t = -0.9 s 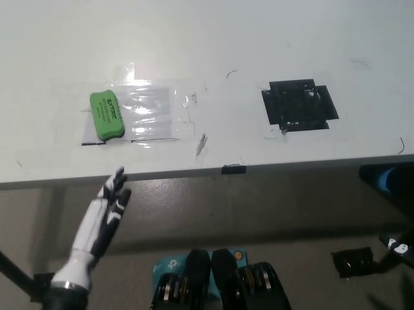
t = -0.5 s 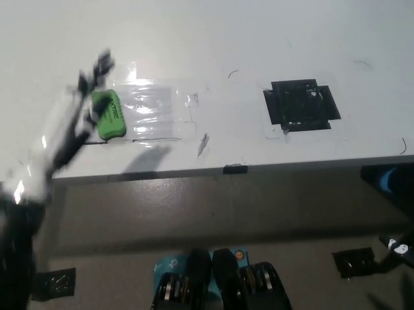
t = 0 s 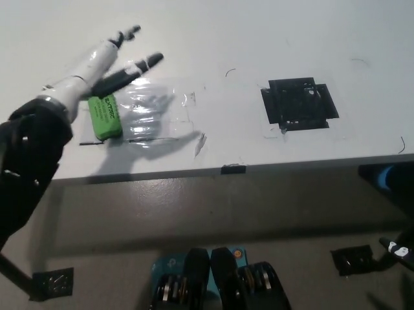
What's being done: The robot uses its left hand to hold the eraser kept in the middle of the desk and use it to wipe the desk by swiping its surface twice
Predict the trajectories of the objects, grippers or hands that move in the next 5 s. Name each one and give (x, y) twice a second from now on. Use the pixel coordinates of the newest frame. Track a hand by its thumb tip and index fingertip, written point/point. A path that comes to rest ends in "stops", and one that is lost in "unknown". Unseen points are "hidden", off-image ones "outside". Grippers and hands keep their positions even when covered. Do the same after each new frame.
green eraser: (107, 116) (107, 116) (107, 116) (107, 116) (107, 116) (107, 115) (106, 113) (103, 109) (103, 109) (128, 112) (180, 111)
left hand: (161, 56)/(138, 28) (171, 116)/(145, 79) (136, 119)/(110, 70) (154, 121)/(123, 70) (153, 138)/(121, 97) (151, 147)/(117, 112) (153, 148)/(119, 112) (157, 149)/(123, 114) (158, 142)/(123, 113) (183, 142)/(148, 115) (234, 154)/(200, 119)
right hand: (381, 240)/(413, 232) (381, 245)/(413, 236) (384, 254)/(413, 242) (393, 254)/(413, 243) (393, 254)/(413, 243) (393, 255)/(413, 244) (394, 257)/(413, 246) (395, 260)/(413, 248) (398, 258)/(413, 247) (400, 254)/(413, 244) (400, 248)/(413, 239)

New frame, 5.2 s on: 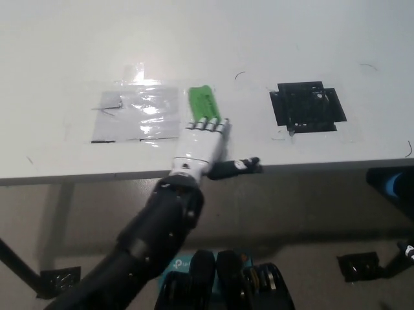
green eraser: (205, 110) (281, 123) (284, 123) (257, 122) (210, 120) (173, 119) (131, 122) (88, 125) (77, 129) (90, 138) (88, 139)
left hand: (258, 160)/(226, 121) (332, 188)/(304, 139) (336, 186)/(307, 139) (307, 175)/(279, 133) (258, 161)/(229, 127) (222, 157)/(193, 125) (184, 157)/(155, 126) (145, 157)/(114, 128) (135, 160)/(103, 130) (141, 158)/(112, 120) (135, 139)/(106, 88)
right hand: (399, 245)/(413, 236) (397, 236)/(413, 228) (393, 232)/(413, 224) (395, 232)/(413, 225) (399, 235)/(413, 228) (400, 236)/(413, 229) (403, 236)/(413, 229) (405, 237)/(413, 231) (408, 239)/(413, 232) outside outside

